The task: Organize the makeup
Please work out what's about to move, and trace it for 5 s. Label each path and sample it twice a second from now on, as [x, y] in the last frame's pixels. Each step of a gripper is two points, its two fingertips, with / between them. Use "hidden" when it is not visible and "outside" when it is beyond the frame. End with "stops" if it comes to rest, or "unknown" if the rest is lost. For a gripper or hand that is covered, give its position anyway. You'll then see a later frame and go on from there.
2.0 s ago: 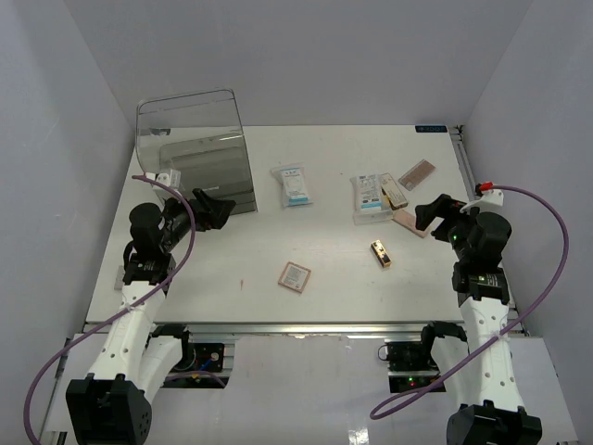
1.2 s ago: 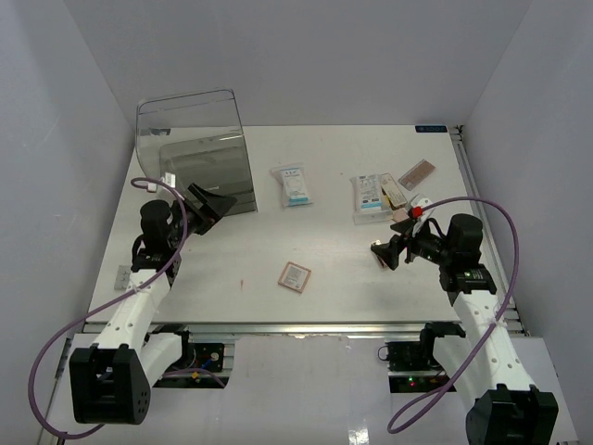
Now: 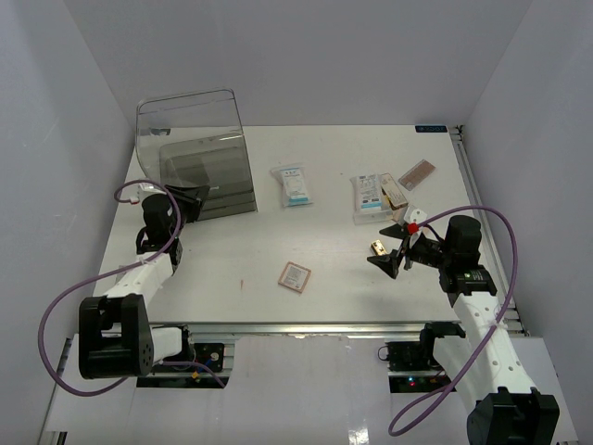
robot's left gripper: [205, 192]/[207, 186] [206, 189]/[206, 188] [206, 190]/[206, 189] [206, 189]/[206, 188] [206, 186]/[206, 185] [206, 184]/[207, 183] [206, 183]/[206, 181] [206, 202]/[209, 194] [208, 208]/[208, 208] [195, 188]/[195, 188] [191, 177]/[191, 176]
robot's right gripper: [367, 257]/[379, 231] [366, 258]/[377, 232] [360, 264]/[368, 238] [310, 222]/[316, 200] [261, 186]/[268, 174] [247, 171]/[252, 163] [245, 164]/[246, 163] [244, 163]/[245, 162] [245, 162]/[245, 162] [246, 164]/[247, 164] [249, 169]/[250, 167]

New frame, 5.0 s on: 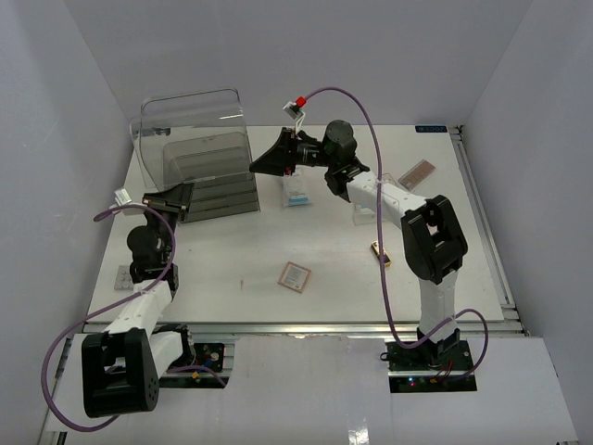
clear organizer lid: [192, 140] [190, 135] [189, 133] [189, 131] [188, 129] [187, 126] [186, 123] [184, 118] stops
white and blue cotton pad pack: [370, 197] [370, 197] [370, 197] [370, 197] [371, 192] [344, 186] [270, 221] [204, 185] [209, 165] [217, 159] [221, 163]
robot's left gripper: [191, 177]/[192, 177] [190, 170]/[190, 169] [191, 167]/[191, 166] [191, 164]/[191, 163] [189, 161]/[190, 160] [188, 156]/[188, 155] [186, 152]/[186, 151] [182, 144]/[183, 144] stops
robot's right gripper: [249, 168]/[249, 166] [304, 191]/[312, 179] [356, 206]/[379, 192] [363, 204]/[388, 196] [367, 196]/[374, 194] [352, 196]/[354, 193] [270, 223]/[269, 219] [224, 197]/[223, 193] [223, 157]/[224, 153] [222, 174]/[230, 149] [225, 213]/[221, 179]

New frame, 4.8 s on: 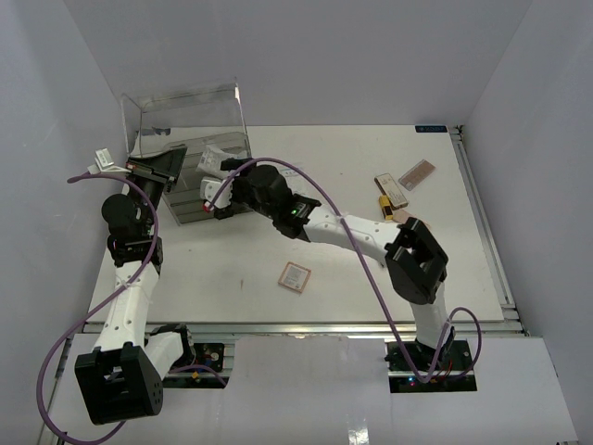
white and blue cotton pad pack: [294, 185] [294, 185] [294, 185] [294, 185] [292, 188] [290, 192] [240, 185] [196, 174] [207, 160] [202, 159] [194, 166]
robot's right gripper: [222, 192]/[226, 161] [285, 274]/[272, 244] [293, 200]/[311, 186] [289, 178]/[309, 175] [295, 183]/[300, 183] [302, 186]/[303, 185] [238, 229]/[237, 227] [204, 173]/[205, 171] [201, 167]/[203, 164] [198, 157]/[200, 152] [194, 181]/[203, 155]

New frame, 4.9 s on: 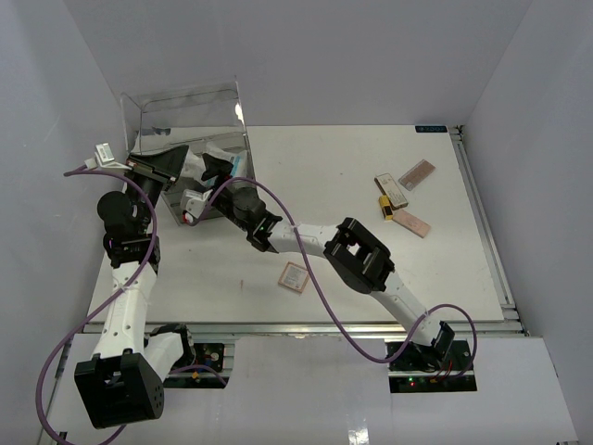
clear organizer lid: [184, 117] [186, 122] [188, 127] [193, 140] [196, 148] stops
robot's left gripper: [184, 145]/[185, 144] [184, 145]/[184, 144] [188, 159]/[188, 158] [206, 217]/[208, 209] [211, 221]/[214, 212] [214, 216]/[214, 210] [216, 218]/[215, 211] [215, 214]/[215, 208] [213, 205]/[212, 199] stops
robot's right gripper: [194, 180]/[204, 155] [191, 191]/[196, 159] [266, 285]/[248, 254] [321, 247]/[324, 213] [341, 241]/[347, 212] [343, 240]/[349, 211] stops

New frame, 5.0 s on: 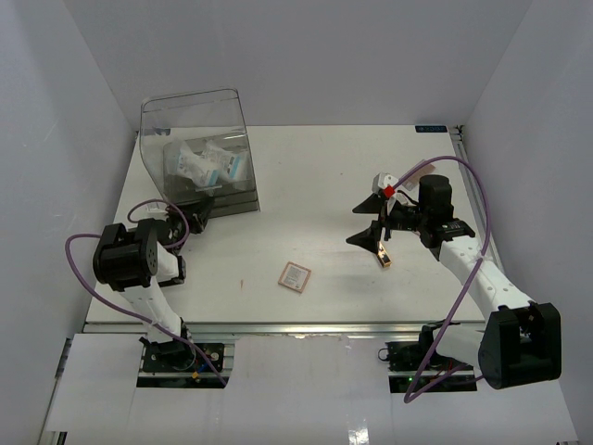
clear organizer drawer: [212, 190] [212, 203] [212, 212] stops
robot's left gripper: [212, 200]/[212, 199] [214, 223]/[214, 223] [212, 230]/[212, 221] [214, 233]/[215, 223] [215, 241]/[219, 229] [218, 241]/[228, 231] [222, 212]/[239, 215] [215, 215]/[236, 219] stops
robot's right gripper: [346, 238]/[352, 210] [346, 238]/[353, 210] [346, 238]/[353, 210] [347, 239]/[354, 212] [349, 237]/[357, 211] [372, 216]/[392, 200] [392, 215]/[418, 206] [397, 231]/[413, 212] [403, 231]/[418, 213] [404, 230]/[417, 211] [407, 228]/[416, 215]

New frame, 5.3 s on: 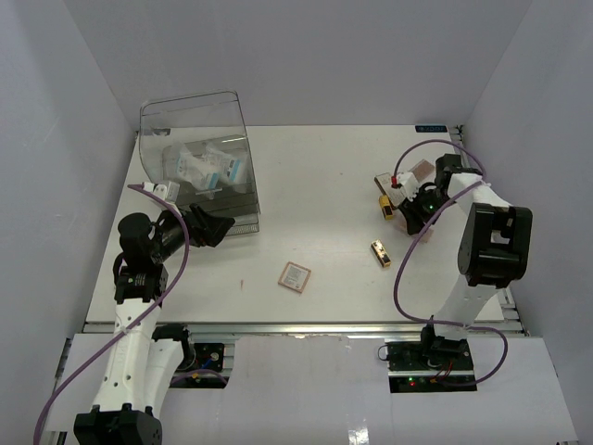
pink rectangular blush palette: [413, 229] [312, 196] [228, 212] [227, 213] [230, 220] stops
robot's left gripper: [211, 214]/[232, 218] [193, 210]/[219, 212] [165, 212]/[194, 207] [163, 212]/[192, 206] [171, 211]/[200, 208] [272, 255]/[293, 265] [278, 268]/[304, 282] [284, 265]/[309, 280] [284, 270]/[309, 283] [280, 263]/[302, 273] [212, 207]/[238, 204]
robot's right gripper: [408, 231]/[415, 222] [304, 201]/[303, 185] [225, 216]/[222, 200] [220, 209]/[220, 187] [248, 222]/[250, 193] [353, 244]/[363, 217] [374, 229]/[388, 207] stops

